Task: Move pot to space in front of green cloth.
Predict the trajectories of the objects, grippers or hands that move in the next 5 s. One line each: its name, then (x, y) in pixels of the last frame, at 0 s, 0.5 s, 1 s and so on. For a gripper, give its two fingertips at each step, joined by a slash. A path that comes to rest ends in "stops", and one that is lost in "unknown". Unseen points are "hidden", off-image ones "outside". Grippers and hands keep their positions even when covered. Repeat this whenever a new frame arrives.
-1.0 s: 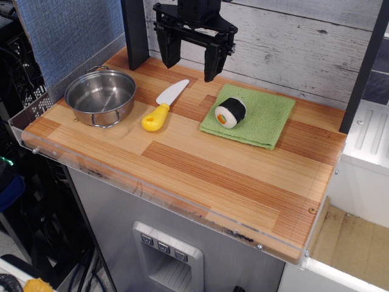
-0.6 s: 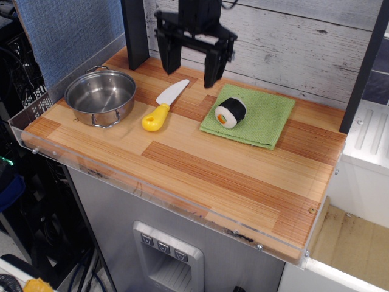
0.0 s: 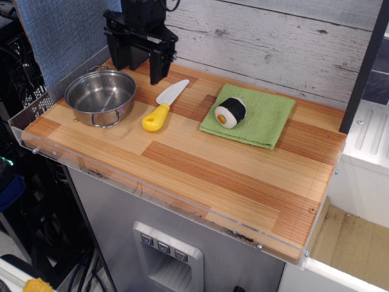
steel pot: (101, 97) (101, 97) (101, 97) (99, 96) (97, 94) (105, 66) (181, 102) (218, 140) (235, 162) (224, 159) (217, 160)
black robot gripper: (120, 69)/(156, 84) (111, 84)/(144, 99) (105, 97)/(137, 111) (112, 105)/(130, 114) (116, 105)/(123, 109) (130, 80)/(137, 85) (205, 115)/(213, 120) (245, 161)/(255, 166) (261, 183)/(274, 189) (240, 169)/(260, 177) (222, 159)/(260, 173)

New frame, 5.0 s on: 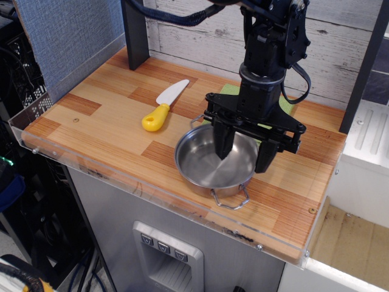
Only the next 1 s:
black robot gripper: (222, 159)/(260, 173) (209, 116)/(259, 134) (198, 101)/(247, 118)

